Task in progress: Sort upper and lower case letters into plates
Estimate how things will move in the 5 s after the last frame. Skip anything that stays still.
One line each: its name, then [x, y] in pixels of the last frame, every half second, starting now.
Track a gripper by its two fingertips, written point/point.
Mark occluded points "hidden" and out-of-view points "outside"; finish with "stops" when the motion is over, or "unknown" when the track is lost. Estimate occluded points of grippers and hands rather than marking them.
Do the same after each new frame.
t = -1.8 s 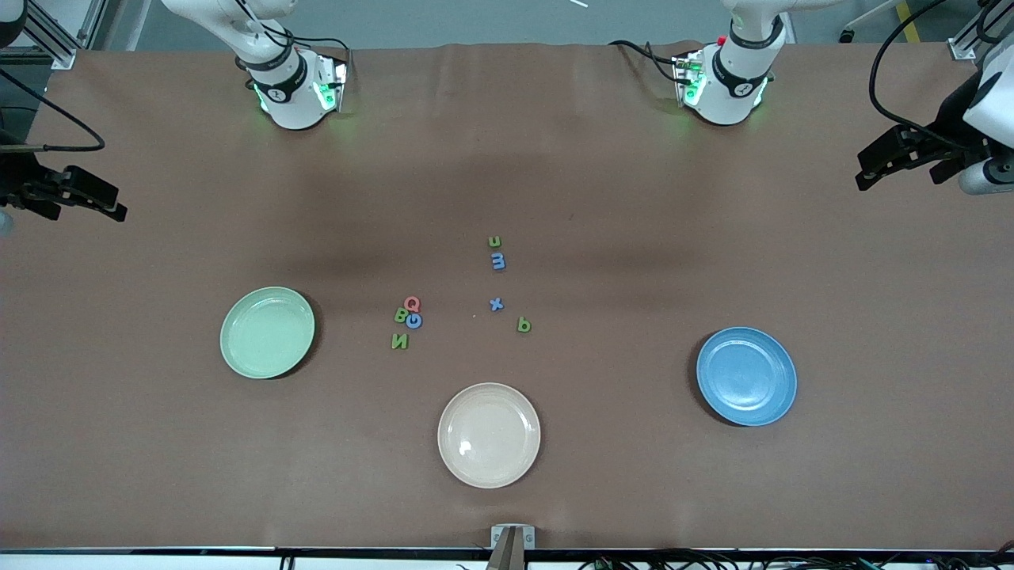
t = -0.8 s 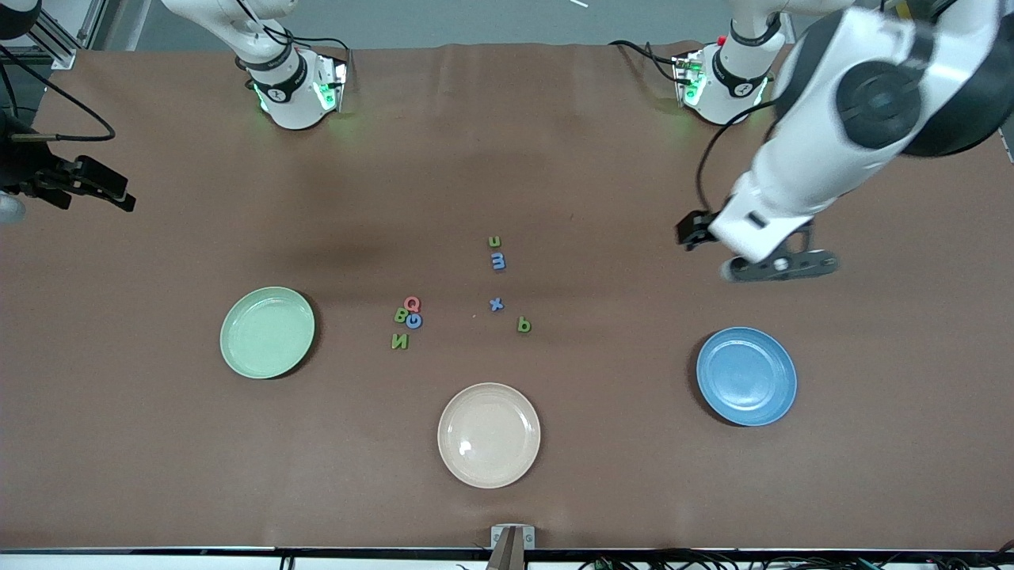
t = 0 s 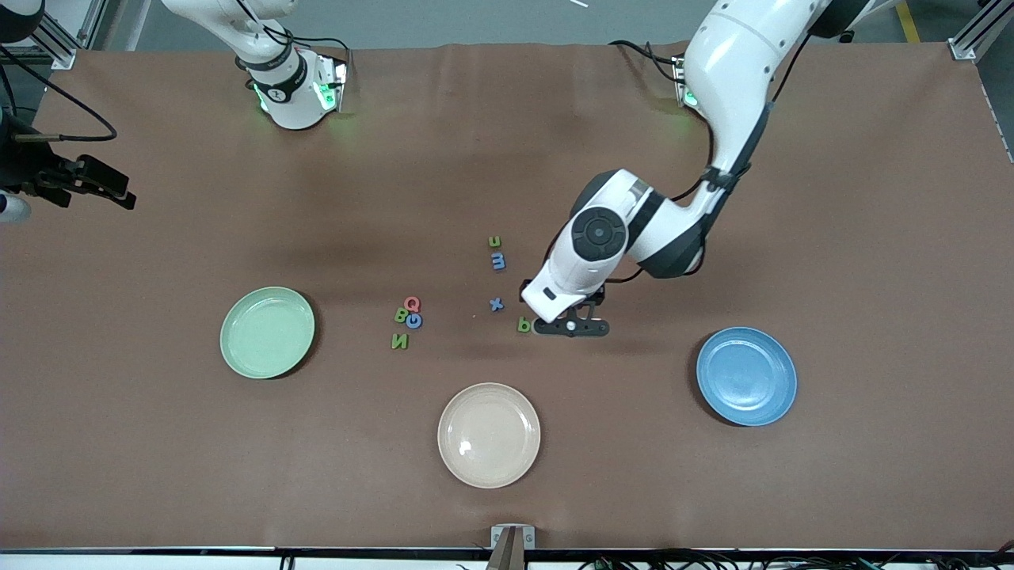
green lowercase b: [524, 325] hidden hidden hidden hidden hidden hidden hidden [754, 375] stops
robot's left gripper: [535, 303]/[577, 304] [520, 316]/[552, 318] [514, 321]/[545, 323] [512, 324]/[539, 327] [517, 328]/[529, 329] [594, 350]/[607, 349] [713, 376]/[726, 373] [750, 374]/[766, 373] [714, 370]/[757, 363] [575, 330]/[618, 322] [523, 318]/[556, 307]
robot's right gripper: [73, 203]/[132, 204] [72, 204]/[131, 206] [66, 204]/[126, 205] [80, 224]/[138, 226] [99, 259]/[155, 261] [217, 302]/[263, 309] [329, 336]/[369, 346] [371, 345]/[406, 352] [380, 343]/[412, 348] [384, 340]/[413, 344] [392, 342]/[405, 344]

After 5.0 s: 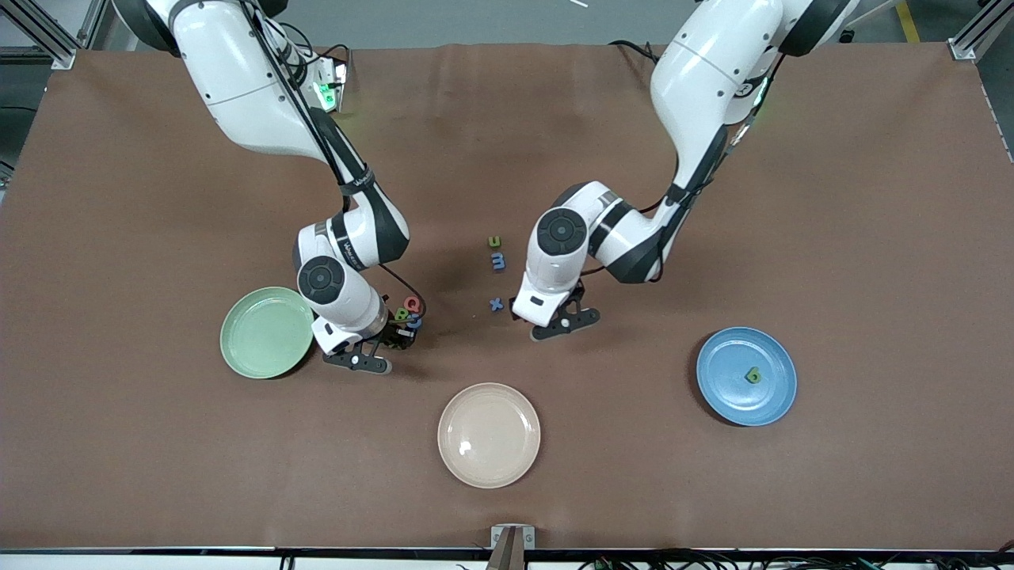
blue lowercase x: [496, 304] hidden hidden hidden hidden hidden [735, 352] stops
robot's left gripper: [526, 318]/[560, 307] [488, 309]/[516, 298] [482, 305]/[504, 297] [486, 304]/[496, 300] [533, 331]/[543, 325] [659, 348]/[669, 342] [729, 356]/[739, 350] [723, 358]/[750, 344] [643, 329]/[682, 309] [534, 282]/[569, 267] [489, 263]/[518, 253]
robot's right gripper: [391, 342]/[406, 344] [357, 344]/[371, 345] [272, 334]/[287, 334] [271, 317]/[285, 316] [268, 315]/[284, 314] [249, 322]/[290, 321] [305, 321]/[345, 327] [339, 324]/[377, 334] [362, 319]/[400, 330] stops

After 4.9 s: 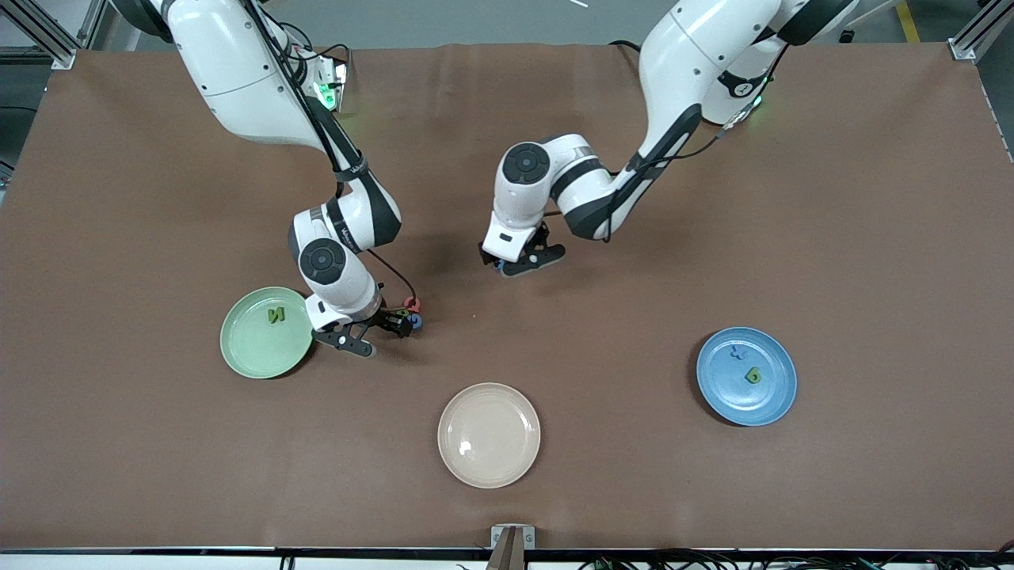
blue lowercase m: [497, 261] hidden hidden hidden hidden hidden [719, 356] stops
green uppercase B: [401, 315] hidden [401, 318] [400, 318] [382, 326] hidden hidden hidden [301, 336] stops
robot's left gripper: [496, 264]/[525, 253] [487, 264]/[512, 256] [494, 268]/[506, 264] [545, 319]/[556, 313] [697, 363]/[709, 358] [724, 370]/[737, 366] [696, 364]/[737, 351] [593, 295]/[632, 284] [518, 254]/[550, 244] [489, 241]/[516, 231] [485, 247]/[507, 239]
robot's right gripper: [366, 321]/[402, 333] [381, 313]/[418, 325] [388, 311]/[418, 321] [396, 312]/[410, 317] [378, 322]/[392, 326] [300, 332]/[315, 335] [270, 333]/[285, 335] [277, 331]/[293, 334] [265, 325]/[305, 333] [346, 314]/[383, 328] [380, 308]/[415, 323]

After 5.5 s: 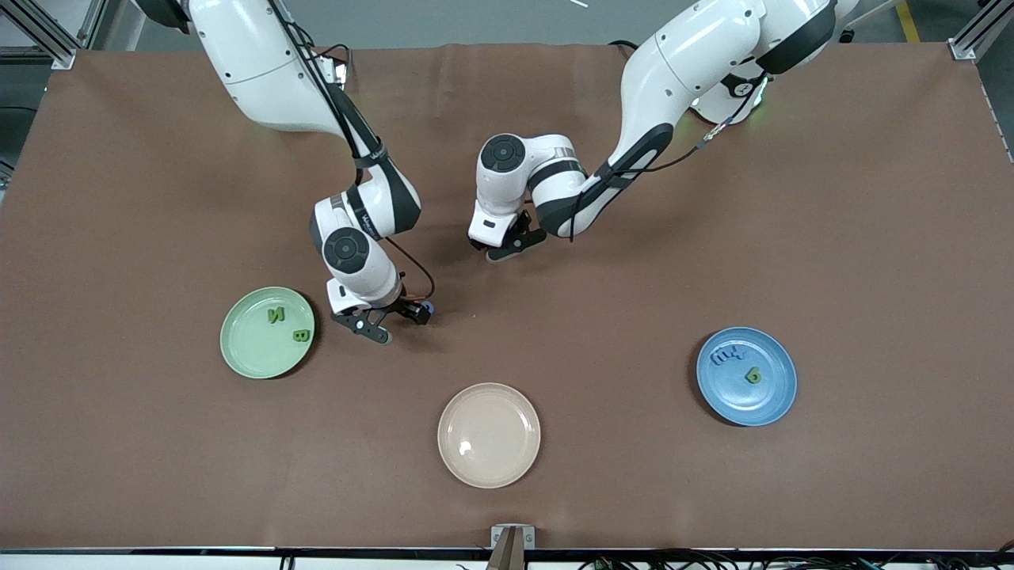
robot's left gripper: [487, 249]/[505, 241] [487, 245]/[499, 241] [502, 265]/[512, 260] [585, 327]/[596, 321] [697, 363]/[708, 358] [736, 365]/[748, 360] [739, 366]/[756, 360] [729, 374]/[771, 360] [770, 356]/[826, 343] [826, 327]/[887, 318] [842, 304]/[908, 297]
robot's right gripper: [386, 303]/[420, 319] [403, 292]/[437, 309] [399, 297]/[429, 312] [403, 299]/[425, 311] [407, 299]/[424, 308] [382, 304]/[399, 312] [296, 329]/[314, 334] [241, 342]/[259, 345] [241, 342]/[259, 345] [247, 330]/[265, 334] [239, 325]/[278, 335]

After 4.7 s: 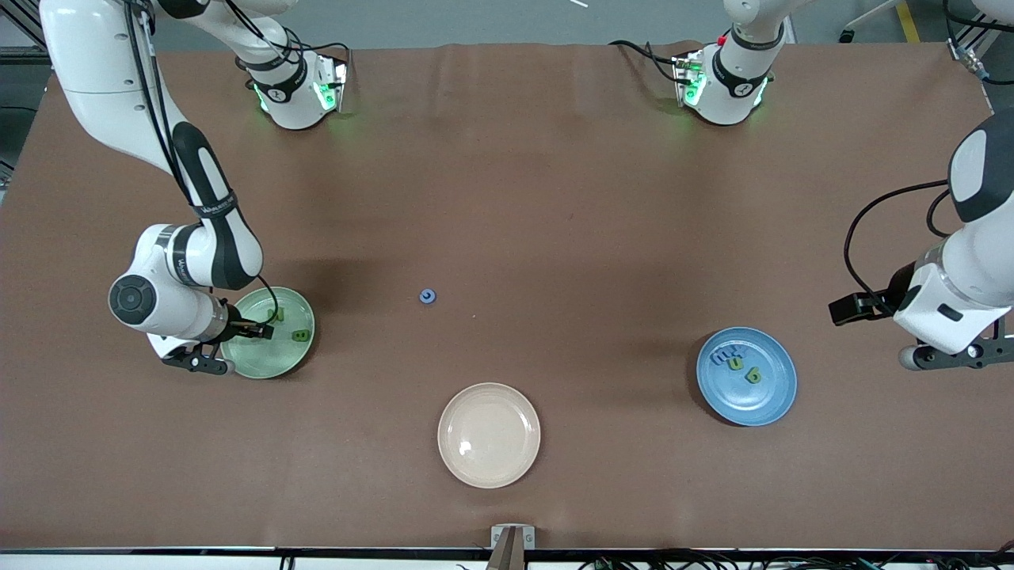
robot's left gripper: [838, 320]/[900, 313] [840, 298]/[908, 292] [843, 285]/[915, 281] [835, 269]/[908, 266] [831, 253]/[903, 248] [829, 238]/[901, 234] [840, 220]/[909, 215] [832, 208]/[900, 204] [846, 199]/[913, 197] [854, 191]/[923, 189] [859, 185]/[929, 182]
robot's right gripper: [242, 329]/[268, 334] [266, 320]/[305, 333] [376, 298]/[413, 314] [410, 294]/[442, 308] [415, 296]/[438, 306] [426, 294]/[439, 300] [401, 303]/[414, 309] [294, 328]/[309, 331] [249, 340]/[264, 342] [262, 341]/[277, 343] [245, 341]/[284, 345]

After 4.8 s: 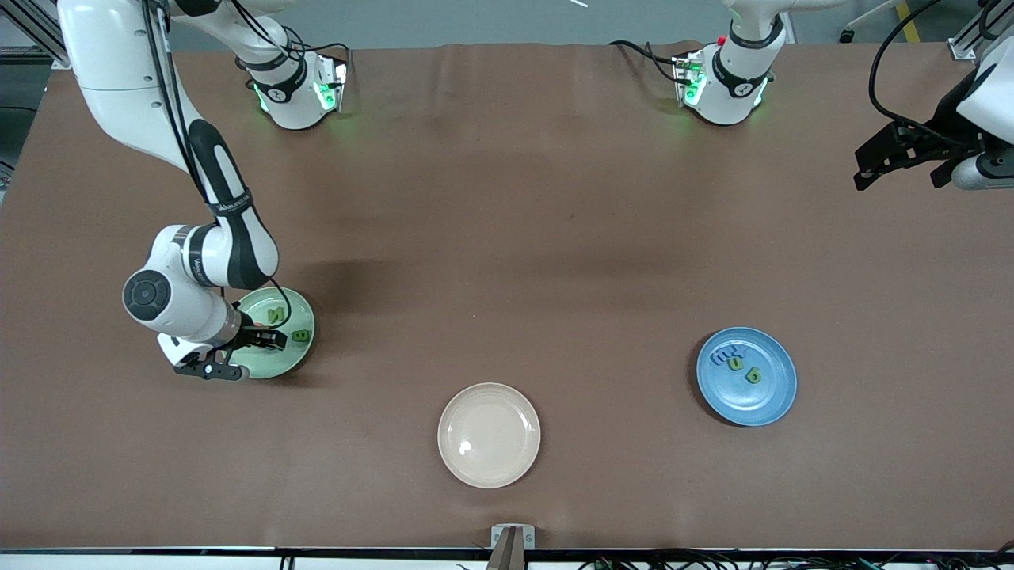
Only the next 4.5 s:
robot's right gripper: [253, 343]/[281, 346] [240, 343]/[281, 347] [232, 345]/[275, 348] [209, 336]/[254, 340] [151, 314]/[201, 320] [99, 311]/[154, 320] [89, 310]/[145, 319] [73, 294]/[131, 301] [50, 275]/[107, 280] [54, 256]/[111, 260]

